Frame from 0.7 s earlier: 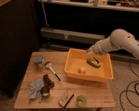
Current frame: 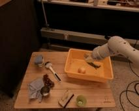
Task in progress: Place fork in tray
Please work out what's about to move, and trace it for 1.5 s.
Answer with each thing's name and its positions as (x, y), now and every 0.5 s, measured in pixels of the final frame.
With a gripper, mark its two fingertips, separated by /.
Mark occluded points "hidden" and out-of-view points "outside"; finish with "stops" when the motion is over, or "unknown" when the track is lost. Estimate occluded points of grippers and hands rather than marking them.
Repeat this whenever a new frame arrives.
black-handled fork: (91, 64) (94, 66) (96, 67) (97, 68)
robot's right gripper: (84, 59)/(84, 58) (86, 61)/(86, 60) (88, 63)/(88, 62) (88, 64)/(89, 62)

